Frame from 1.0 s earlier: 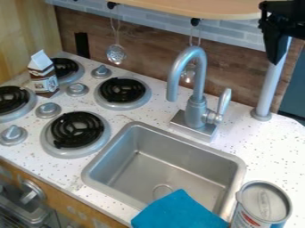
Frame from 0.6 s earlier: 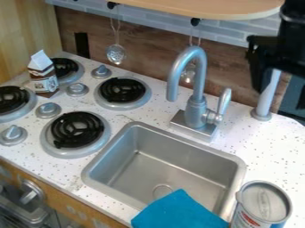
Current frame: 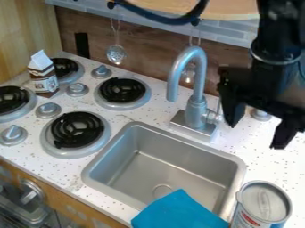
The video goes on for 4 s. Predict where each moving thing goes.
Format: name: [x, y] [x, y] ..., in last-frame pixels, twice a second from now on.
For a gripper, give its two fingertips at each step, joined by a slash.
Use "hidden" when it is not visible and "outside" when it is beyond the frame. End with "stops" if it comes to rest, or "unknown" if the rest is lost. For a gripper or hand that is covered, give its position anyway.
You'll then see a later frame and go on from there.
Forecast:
blue and white food can: [260, 214] [260, 214] [260, 214] [260, 214] [263, 218] [260, 211] [261, 201] [261, 193] [265, 186]
black robot gripper: [233, 128]/[275, 148] [228, 176]/[268, 203] [215, 213]/[257, 226] [218, 220]/[263, 226] [235, 218]/[277, 226] [243, 203]/[279, 225] [238, 193]/[271, 216] [238, 185]/[271, 206] [246, 179]/[278, 199]

